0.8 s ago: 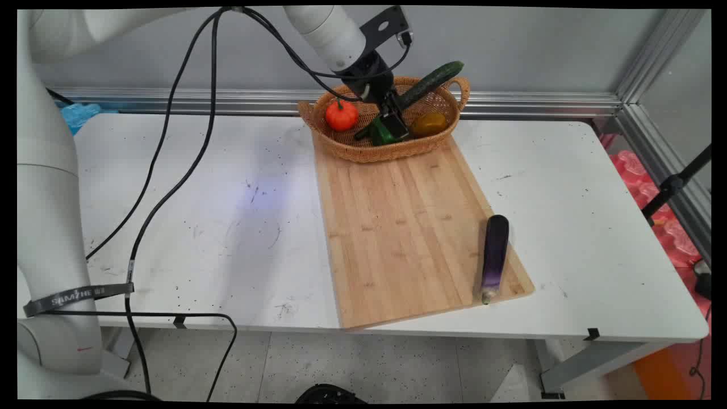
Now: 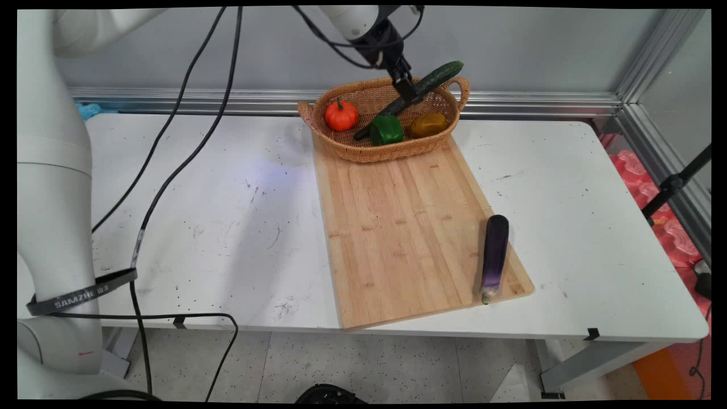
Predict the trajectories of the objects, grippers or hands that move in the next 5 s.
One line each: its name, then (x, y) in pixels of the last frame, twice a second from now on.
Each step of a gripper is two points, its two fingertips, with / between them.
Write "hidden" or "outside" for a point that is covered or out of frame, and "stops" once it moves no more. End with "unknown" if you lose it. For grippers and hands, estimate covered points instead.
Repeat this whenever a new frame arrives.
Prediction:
yellow-brown potato: (428, 126) (428, 126) (428, 126) (428, 126) (428, 126) (428, 126) (430, 122) (438, 116) (451, 120) (460, 130) (450, 162)
robot gripper: (410, 101)/(403, 87) (418, 107)/(410, 93) (426, 112)/(417, 99) (429, 122)/(418, 105) (432, 132)/(420, 112) (433, 135)/(422, 116) (435, 132)/(425, 116) (442, 126)/(433, 110) (458, 130)/(448, 113) (468, 141)/(458, 123) (457, 173)/(448, 155)

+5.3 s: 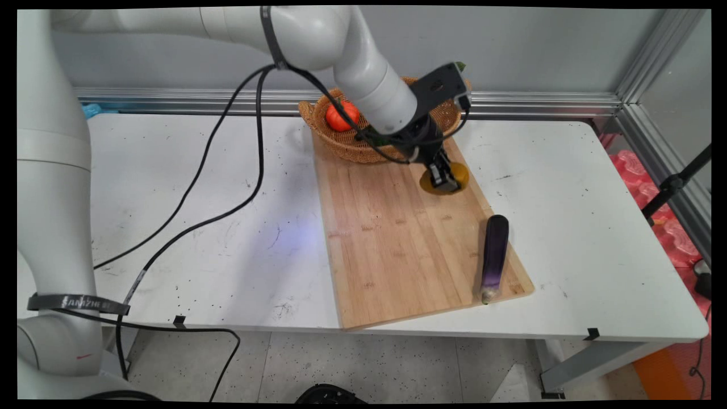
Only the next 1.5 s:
yellow-brown potato: (444, 178) (444, 196) (447, 207) (449, 215)
robot gripper: (450, 190)/(442, 172) (449, 209)/(441, 189) (451, 220)/(443, 200) (453, 228)/(445, 208)

